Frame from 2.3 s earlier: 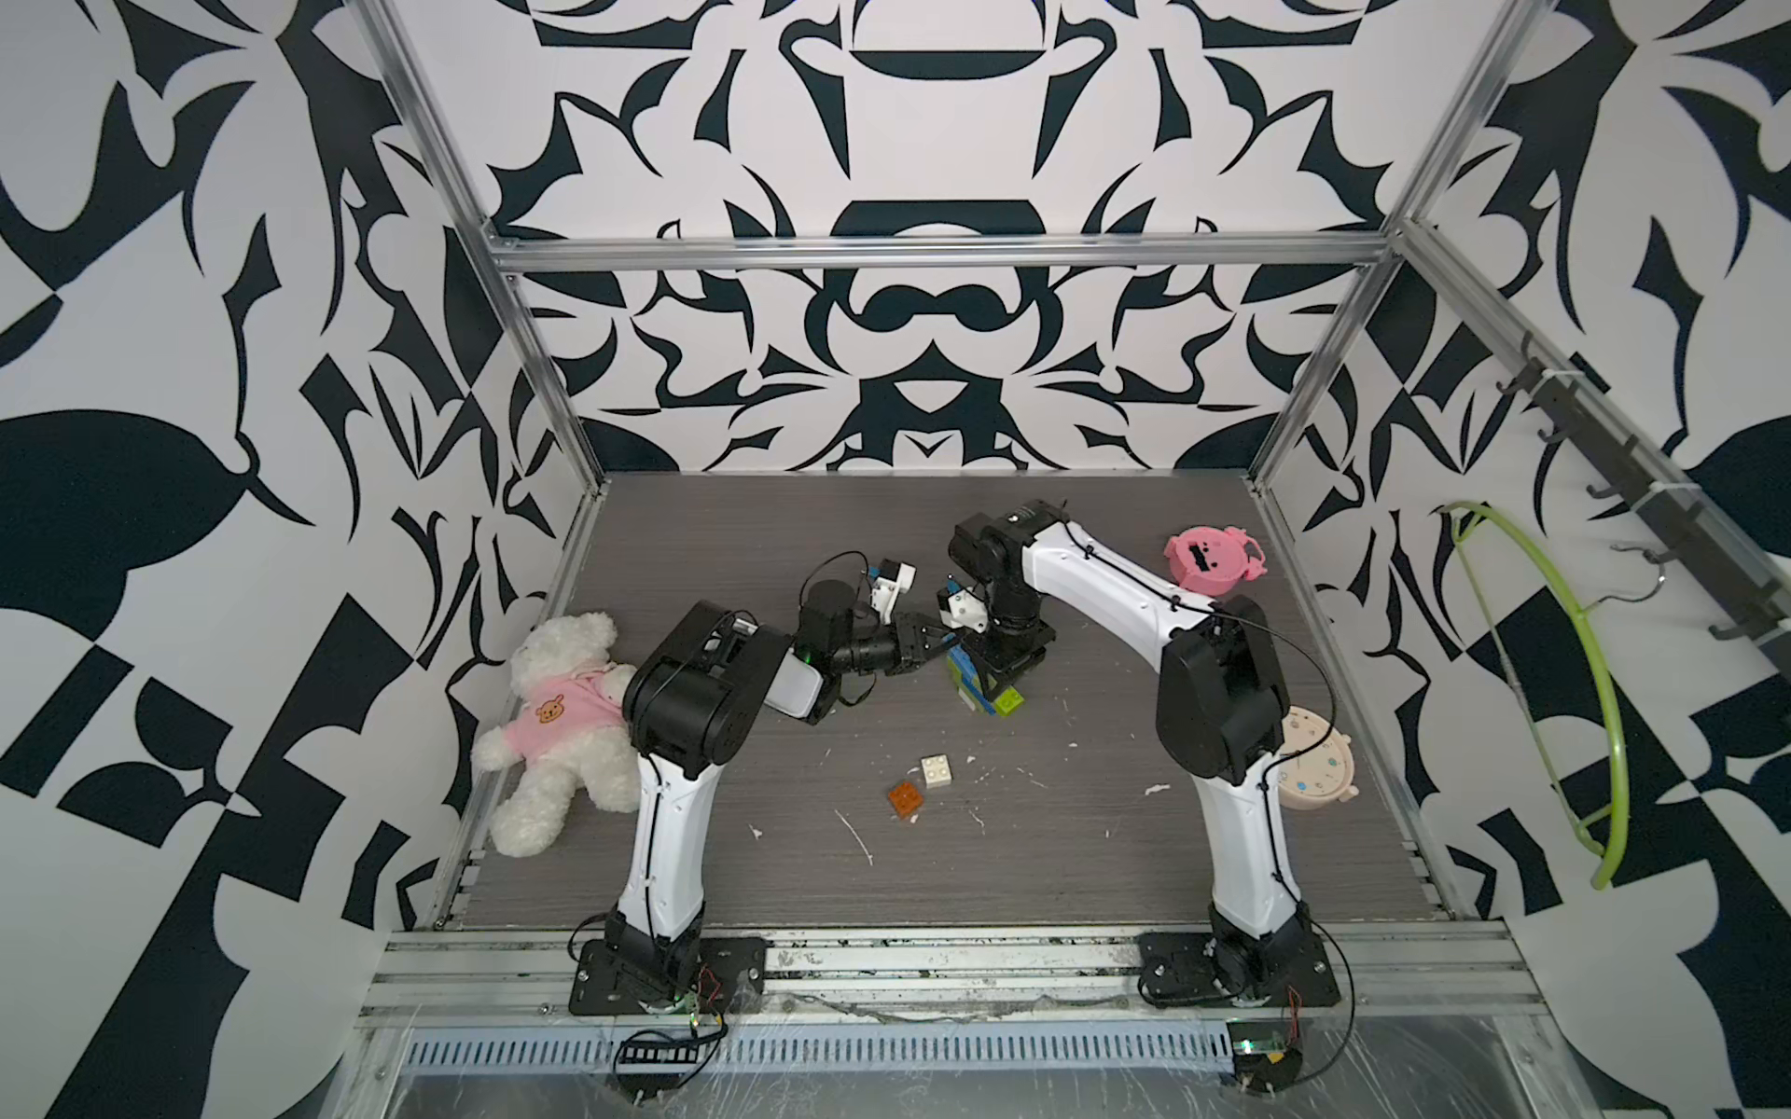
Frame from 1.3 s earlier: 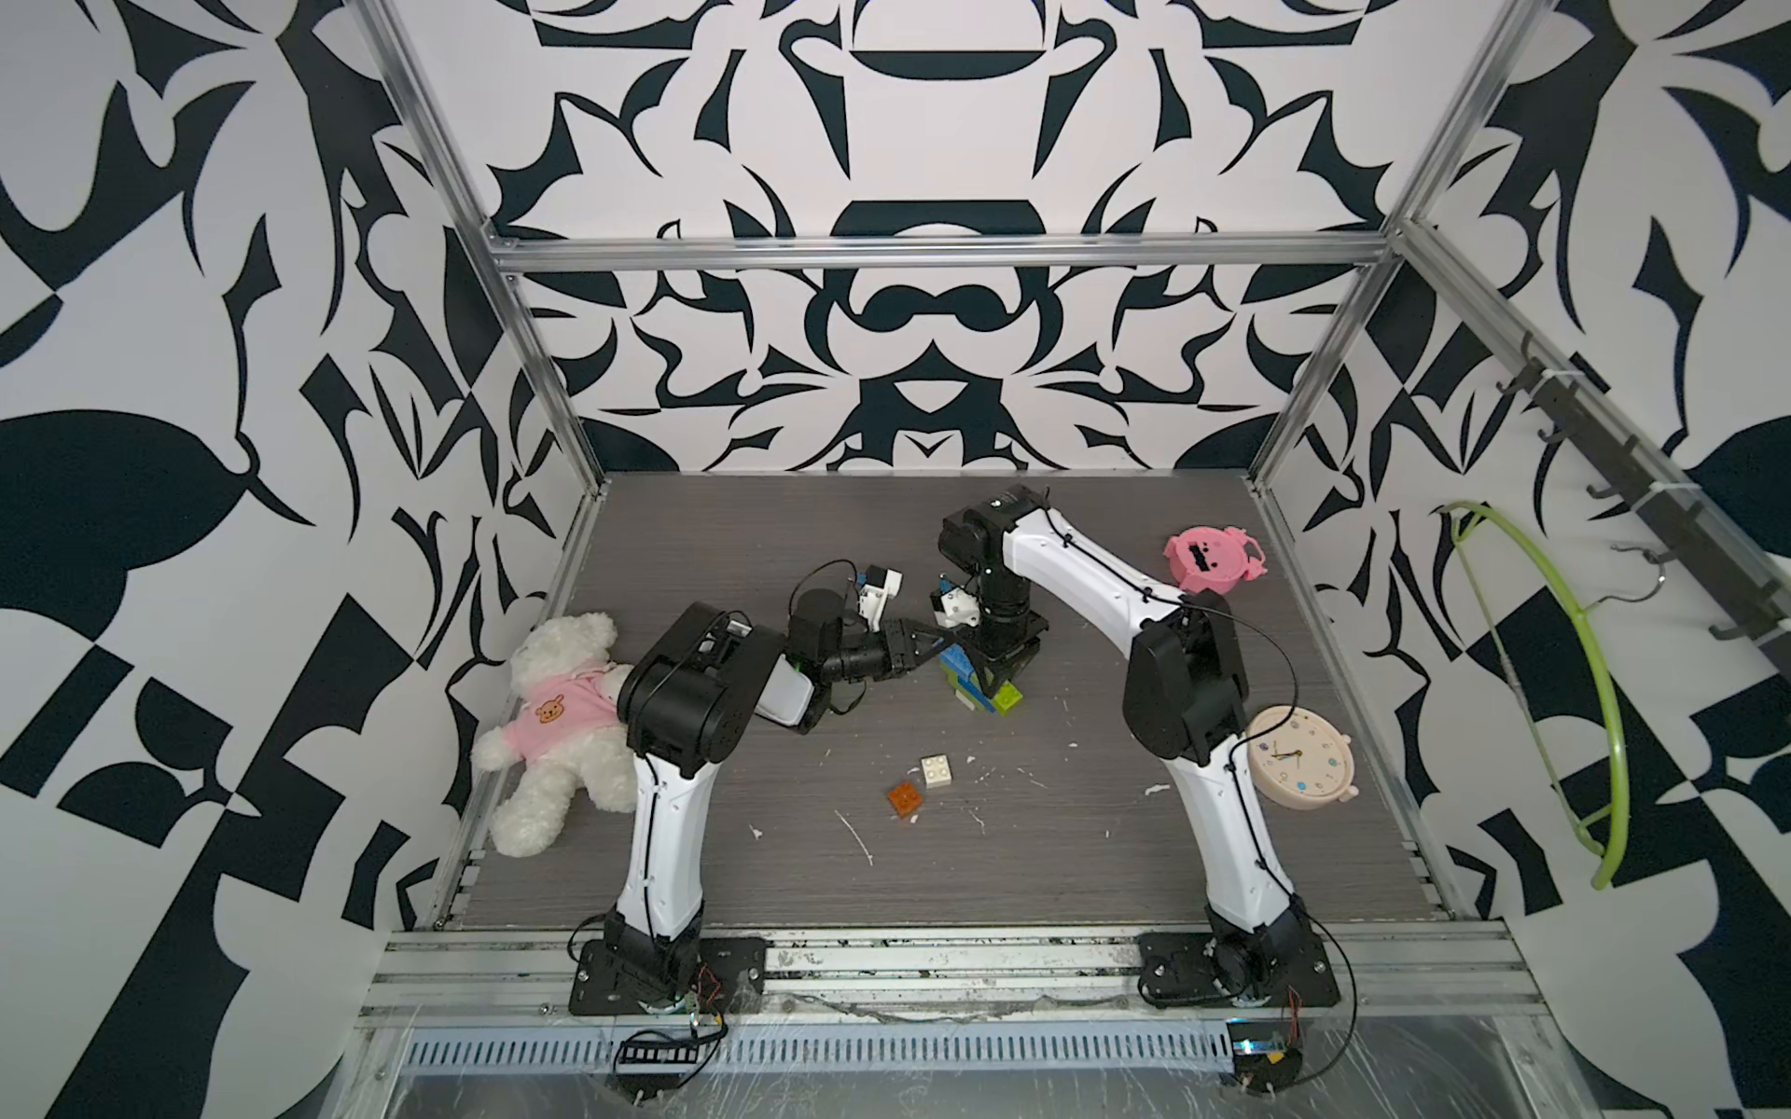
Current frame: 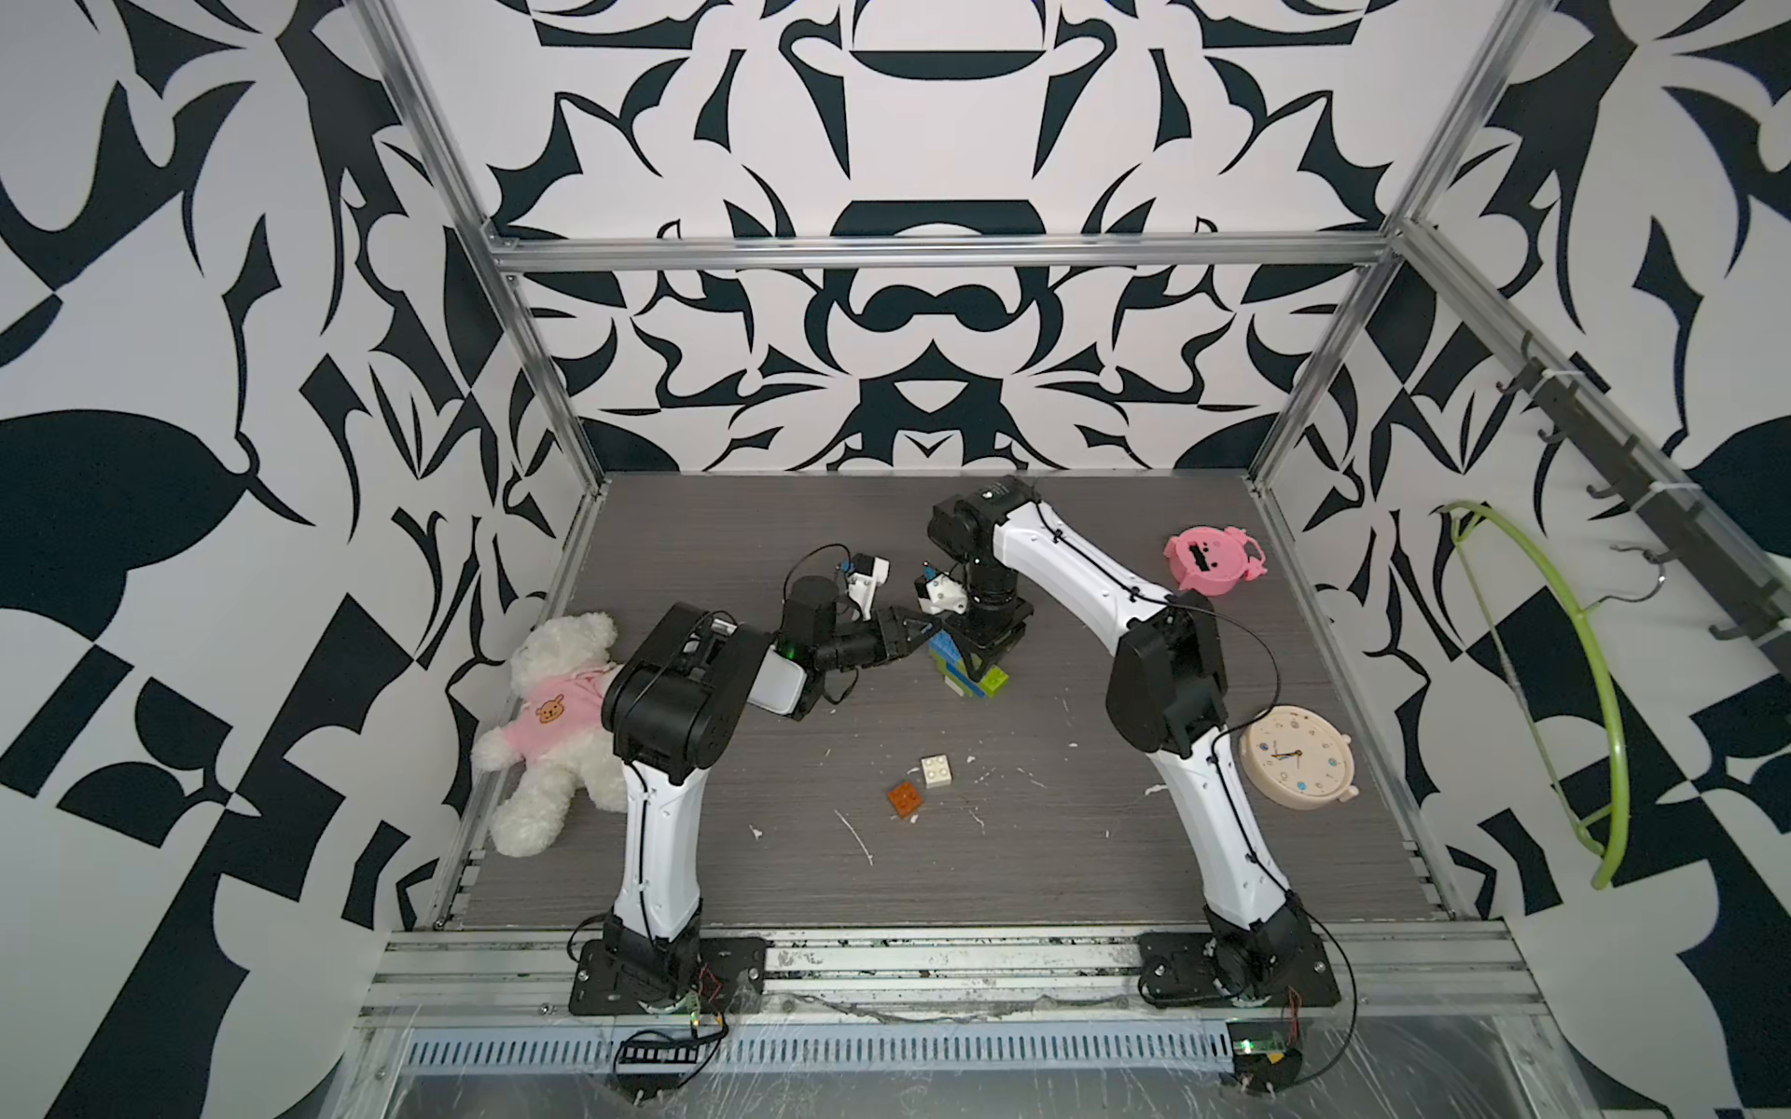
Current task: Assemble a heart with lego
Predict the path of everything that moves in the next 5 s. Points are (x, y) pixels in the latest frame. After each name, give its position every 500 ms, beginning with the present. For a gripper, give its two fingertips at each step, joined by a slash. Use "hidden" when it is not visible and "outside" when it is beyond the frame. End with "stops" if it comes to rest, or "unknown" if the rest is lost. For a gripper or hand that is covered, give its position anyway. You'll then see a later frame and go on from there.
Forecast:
blue and green lego assembly: (966, 666) (985, 682) (993, 688) (993, 688) (993, 688) (993, 688) (989, 674) (969, 657) (947, 671) stops
left gripper: (935, 621)/(926, 643) (943, 647)/(930, 665) (944, 655)/(930, 672) (921, 655)/(909, 671) (911, 656)/(900, 673) (909, 657)/(898, 674) (908, 657)/(897, 674) (906, 657)/(894, 674) (904, 657)/(893, 674) (902, 656)/(891, 673) (886, 653)/(875, 670)
right gripper: (971, 677)/(991, 660) (975, 679)/(995, 666) (975, 666)/(992, 657) (978, 670)/(999, 662) (979, 684)/(1002, 671) (979, 697)/(1002, 677) (977, 685)/(1000, 665) (962, 678)/(984, 657) (943, 702)/(963, 680) (942, 701)/(961, 678) (934, 699)/(958, 704)

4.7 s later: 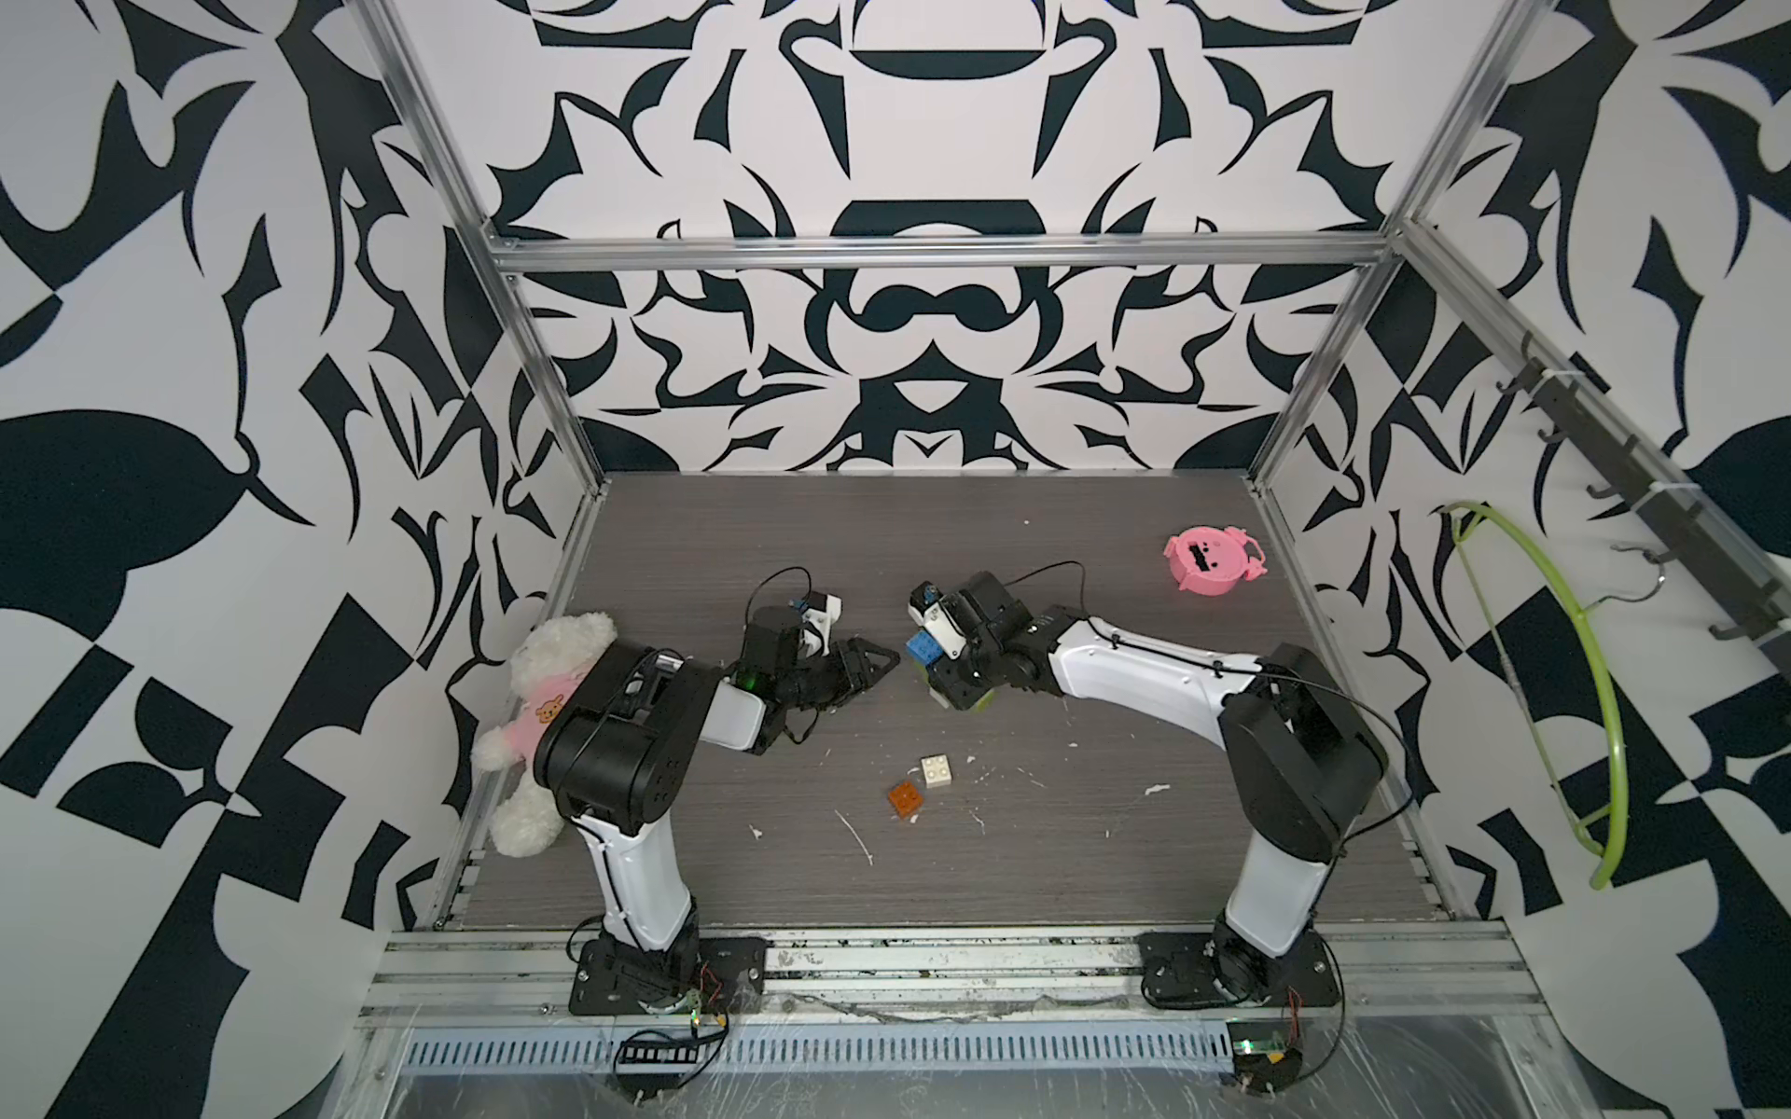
white lego brick: (935, 769) (935, 769) (935, 769) hidden hidden hidden (977, 656) (971, 660) hidden hidden hidden
left gripper: (901, 655)/(890, 671) (873, 652)/(862, 669) (871, 652)/(859, 669) (870, 652)/(859, 669) (870, 654)/(859, 671) (890, 627)/(878, 647) (909, 614)/(898, 634) (924, 619)/(913, 641) stops
right gripper: (940, 699)/(960, 677) (929, 699)/(957, 727) (924, 749)/(945, 779) (921, 763)/(936, 789) (918, 764)/(932, 789) (938, 688)/(954, 707) (969, 651)/(983, 667) (962, 656)/(976, 673) stops

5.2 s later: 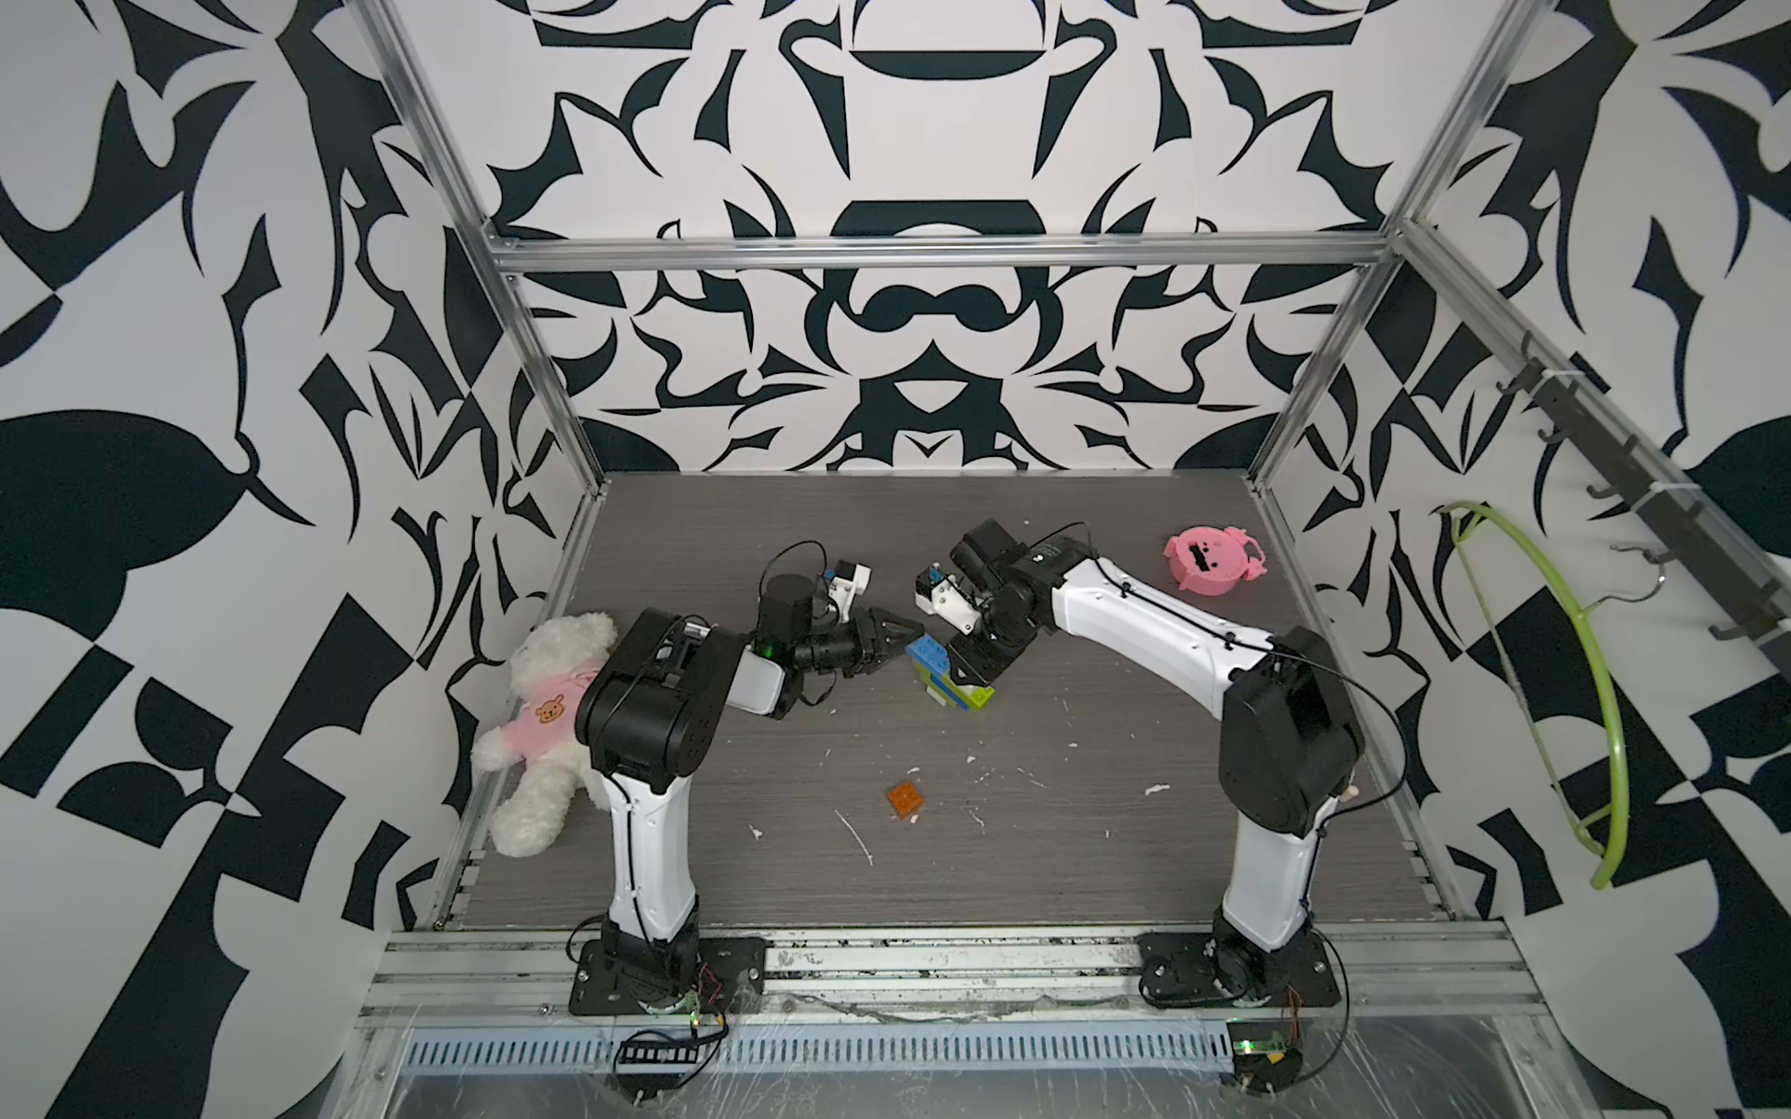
orange lego brick: (904, 797) (904, 797) (904, 797) (904, 797) (904, 797) (904, 797) hidden hidden hidden hidden (939, 628)
right gripper: (957, 669)/(974, 685) (960, 671)/(977, 688) (960, 674)/(977, 691) (960, 674)/(977, 691) (952, 669)/(977, 694) (926, 710)/(954, 736) (889, 797)/(917, 827) (885, 794)/(911, 820) (886, 777)/(906, 798) (905, 697)/(923, 716) (930, 622)/(948, 639)

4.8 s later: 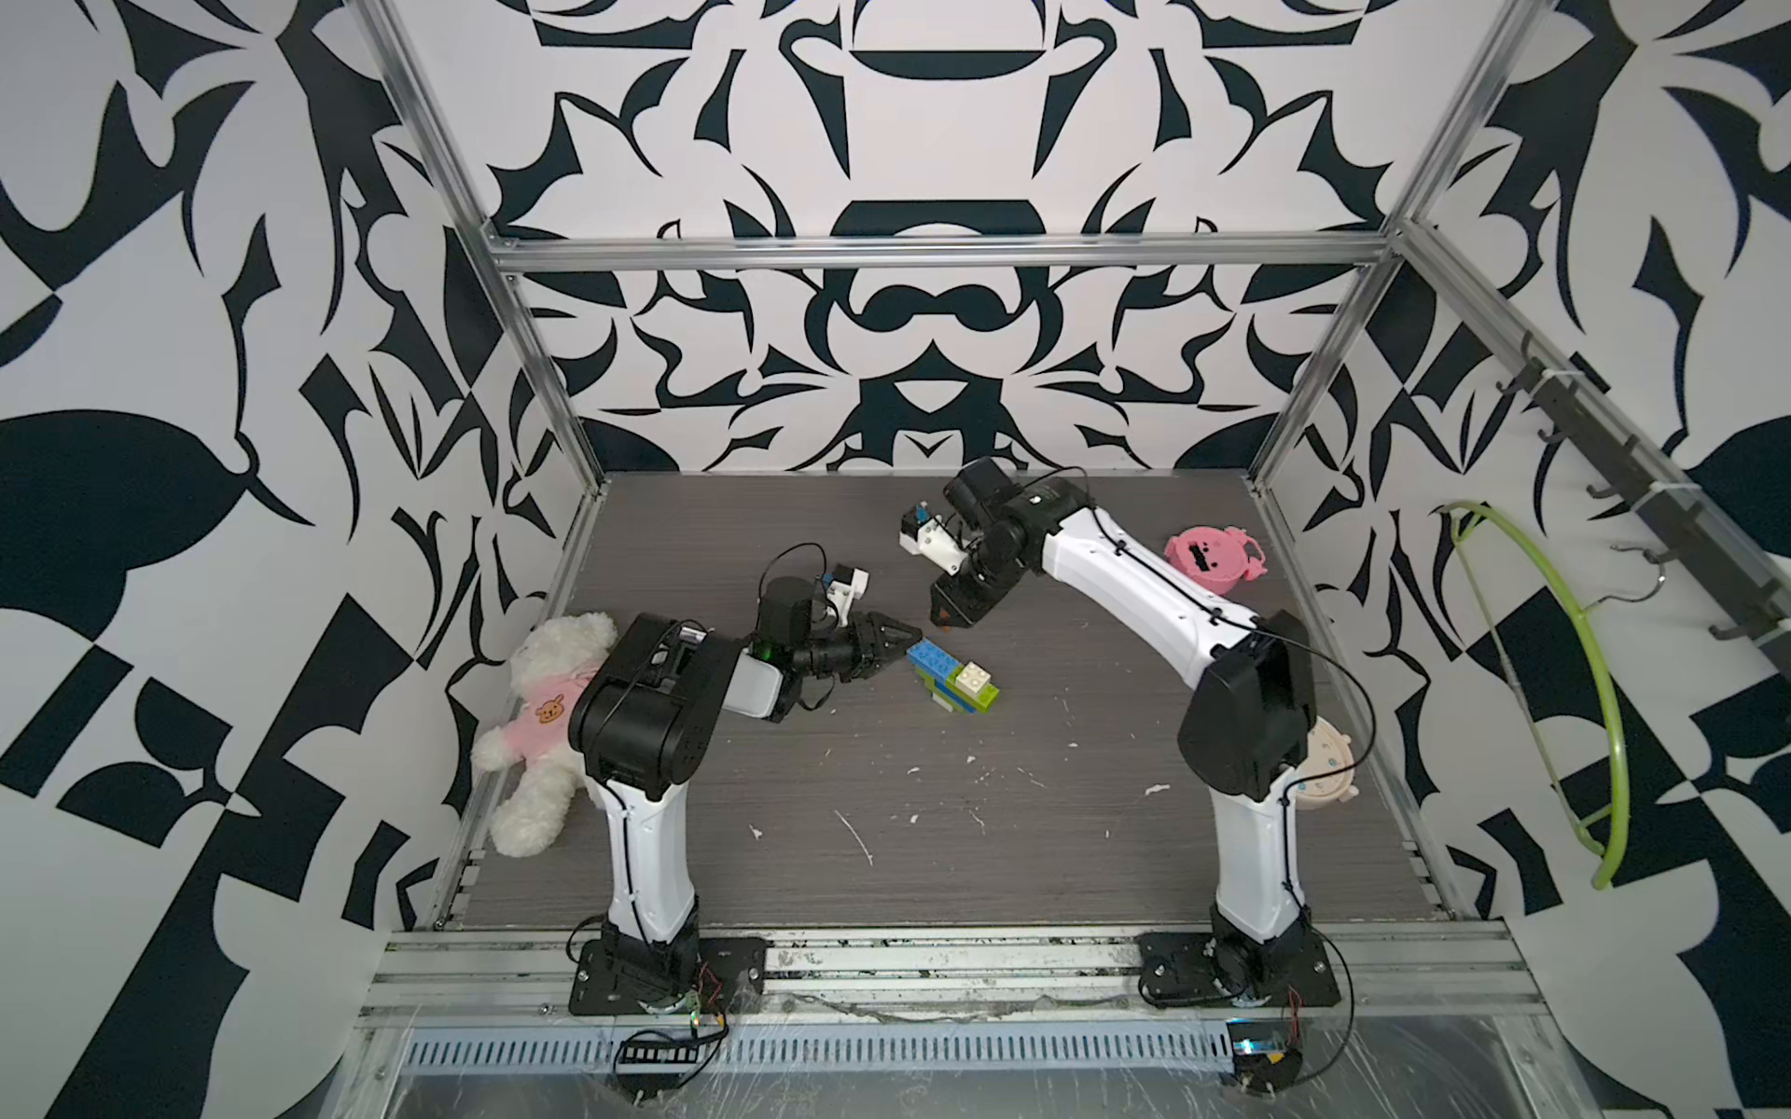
white lego brick: (971, 677) (971, 677) (971, 677) (974, 677) (974, 683) (974, 688) (974, 688) (967, 690) (941, 691) stops
orange lego brick: (943, 615) (932, 646) (932, 649) (932, 649) (935, 644) (942, 643) hidden hidden (957, 722) (981, 696) (1010, 664)
left gripper: (923, 629)/(909, 652) (923, 629)/(909, 652) (923, 632)/(912, 652) (926, 632)/(915, 652) (928, 631)/(917, 652) (930, 629)/(918, 652) (923, 632)/(907, 658) (930, 634)/(915, 660) (934, 633)/(920, 656) (926, 653)/(912, 676) (914, 678)/(900, 703)
right gripper: (935, 610)/(951, 627) (923, 641)/(943, 657) (923, 643)/(943, 660) (923, 643)/(943, 660) (927, 639)/(946, 656) (934, 637)/(953, 654) (1002, 657)/(1017, 674) (995, 692)/(1009, 709) (956, 713)/(973, 730) (972, 691)/(988, 707) (1001, 659)/(1016, 676)

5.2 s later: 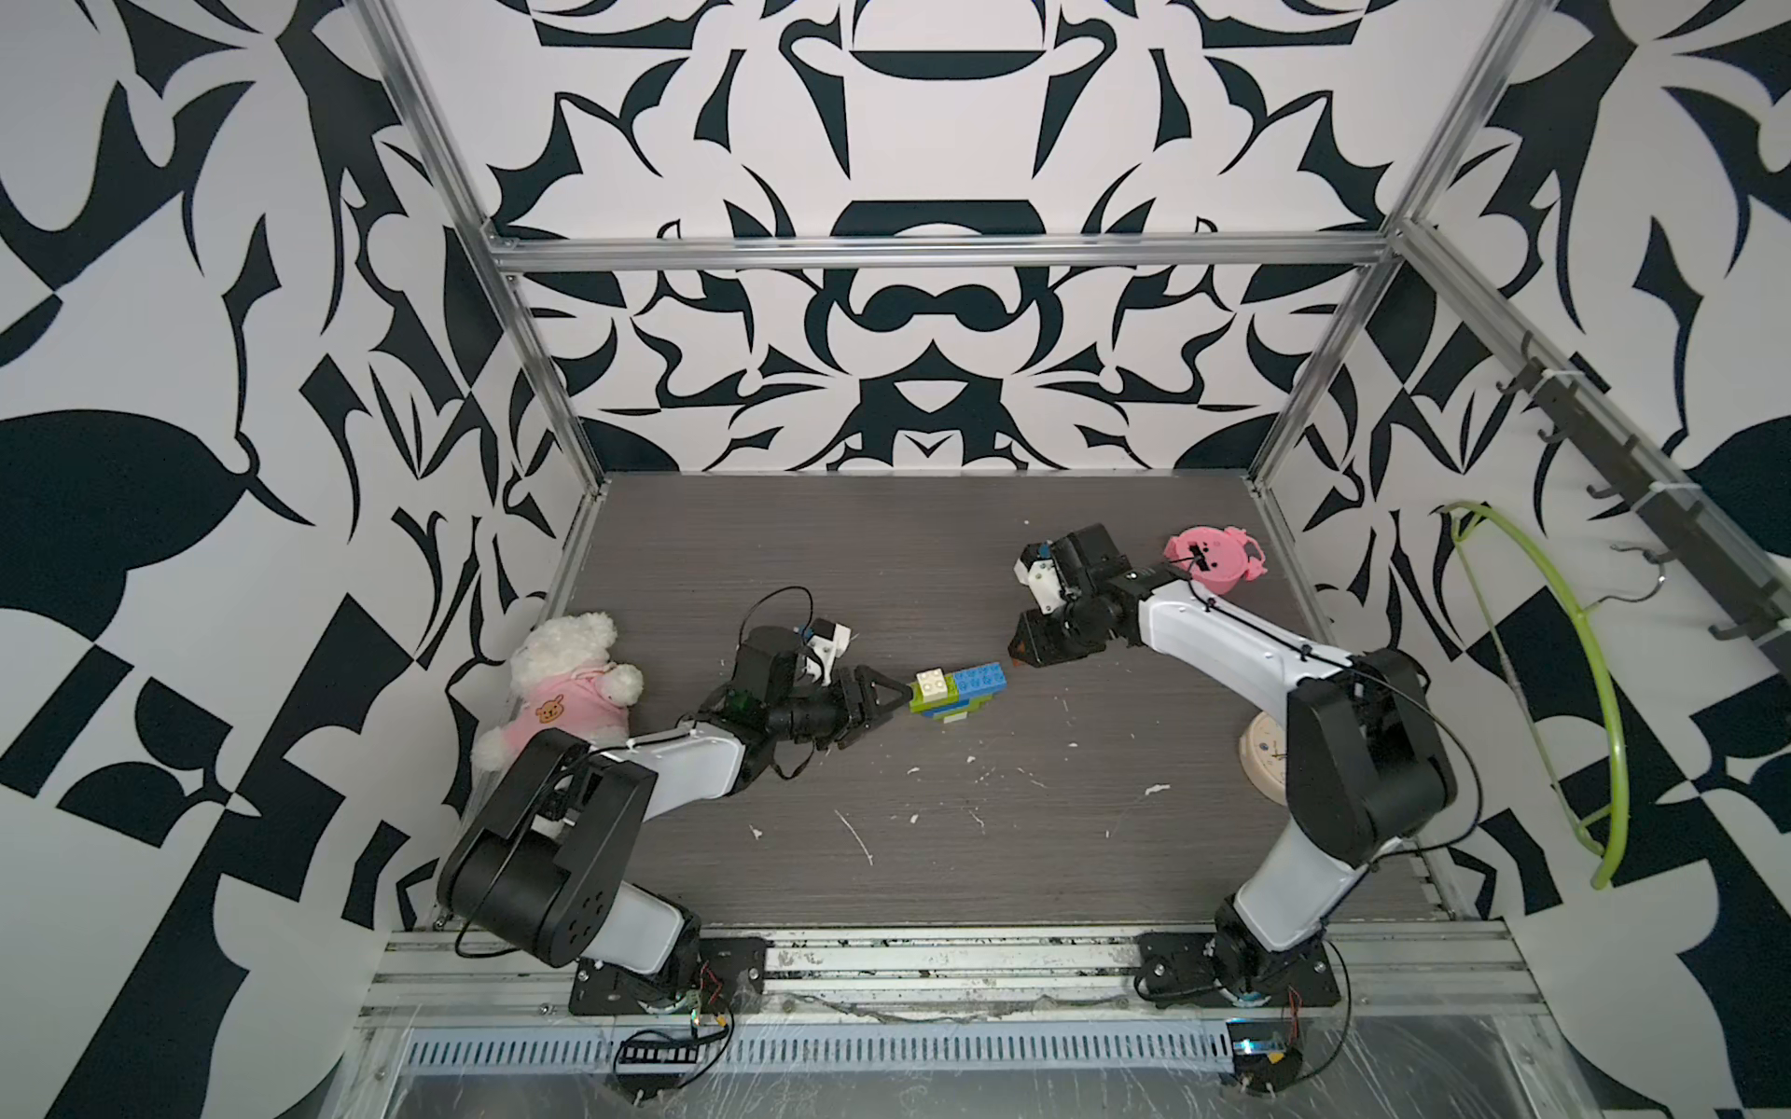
blue and green lego assembly: (957, 691) (957, 688) (957, 685) (957, 683) (960, 680) (954, 677) (949, 664) (934, 659) (926, 667) stops
white lego brick: (932, 683) (933, 679) (934, 676) (935, 674) (935, 671) (932, 669) (927, 650) (909, 643) (900, 647) stops
orange lego brick: (1021, 652) (1019, 652) (1017, 652) (1016, 652) (1016, 652) (1013, 649) (990, 615) (973, 622) (956, 637) (952, 649) (951, 652)
left gripper: (909, 688)/(895, 713) (915, 683)/(903, 707) (920, 677)/(911, 700) (923, 674)/(915, 697) (923, 671)/(915, 694) (921, 669)/(912, 691) (913, 653)/(907, 673) (897, 645)/(888, 664) (886, 647)/(878, 666) stops
right gripper: (1013, 646)/(1027, 663) (1011, 646)/(1025, 663) (1009, 646)/(1023, 663) (1007, 646)/(1021, 663) (1007, 646)/(1021, 663) (1005, 643)/(1019, 660) (978, 612)/(998, 626) (962, 621)/(983, 631) (945, 637)/(967, 646) (941, 649)/(964, 657) (940, 652)/(963, 660)

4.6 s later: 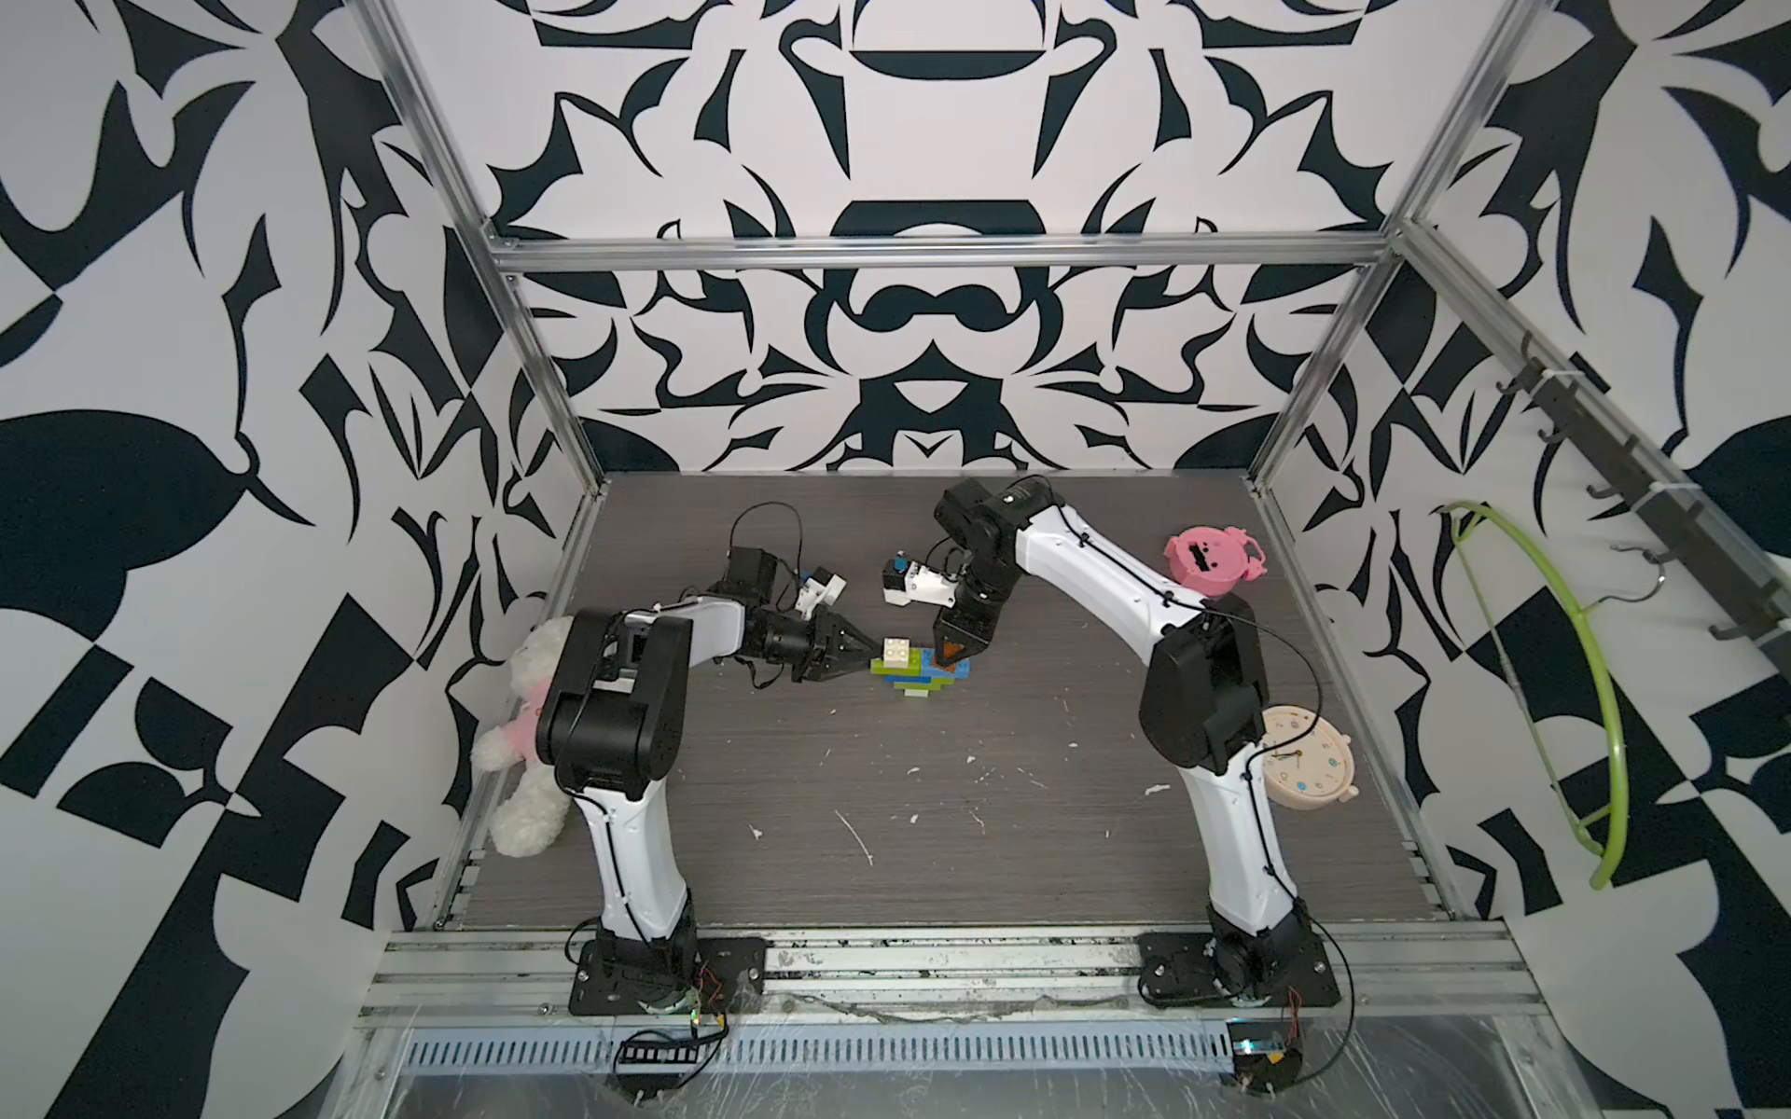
orange lego brick: (951, 652) (950, 651) (945, 646) (944, 641) (943, 642) (940, 643) (940, 642) (939, 645) (937, 641) (936, 626) (930, 620)
right gripper: (940, 652)/(963, 660) (939, 651)/(961, 659) (934, 646)/(956, 655) (933, 641)/(956, 649) (932, 642)/(954, 650) (929, 643)/(951, 652) (929, 642)/(951, 651) (928, 646)/(946, 661) (934, 632)/(953, 652) stops

